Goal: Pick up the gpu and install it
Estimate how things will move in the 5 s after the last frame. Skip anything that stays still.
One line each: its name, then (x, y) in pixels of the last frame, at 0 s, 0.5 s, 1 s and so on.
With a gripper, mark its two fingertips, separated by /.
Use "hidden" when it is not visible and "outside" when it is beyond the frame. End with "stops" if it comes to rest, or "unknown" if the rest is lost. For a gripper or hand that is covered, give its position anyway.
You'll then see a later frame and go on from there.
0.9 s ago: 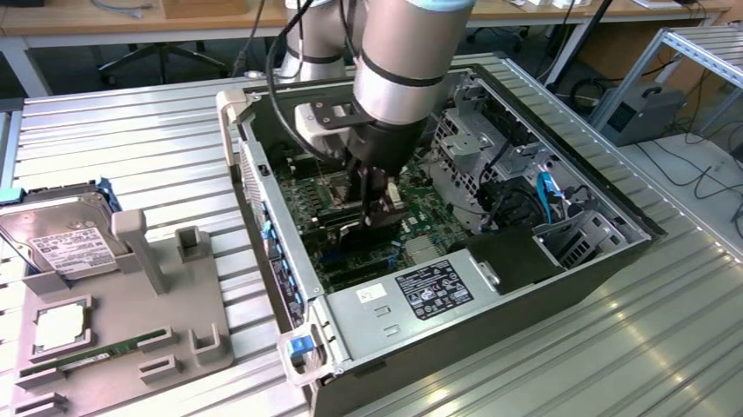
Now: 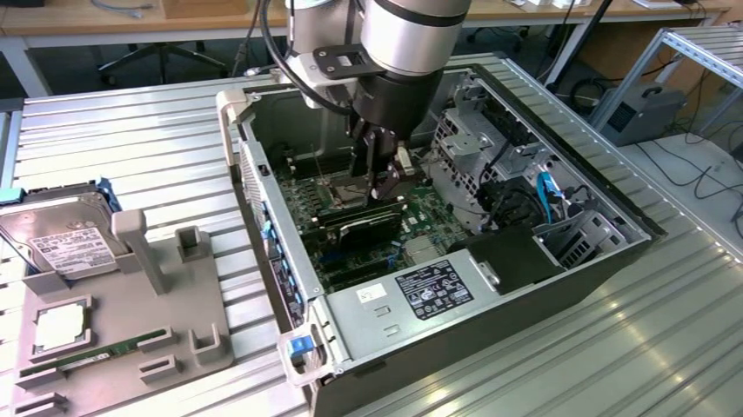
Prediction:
gripper: (359, 172)/(372, 200) (359, 172)/(372, 200) (359, 172)/(372, 200) (362, 181)/(368, 193) (365, 186)/(365, 187) (364, 186)/(364, 186) (362, 193)/(362, 193) (360, 201)/(360, 202) (359, 206)/(359, 206) (359, 208)/(359, 208) (358, 212)/(358, 212)

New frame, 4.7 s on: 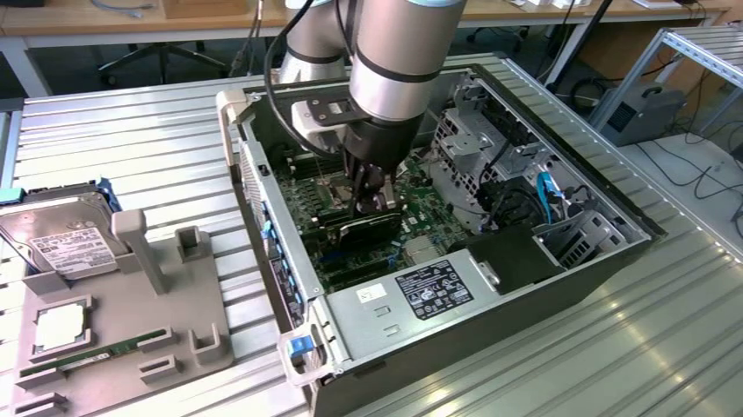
gripper: (358, 210)/(358, 210) (358, 212)/(358, 212) (357, 214)/(357, 214) (355, 214)/(355, 214) (354, 215)/(355, 216) (354, 215)/(355, 216) (353, 216)/(353, 216) (353, 216)/(353, 216) (354, 210)/(354, 211) (356, 200)/(356, 201) (358, 191)/(358, 191)

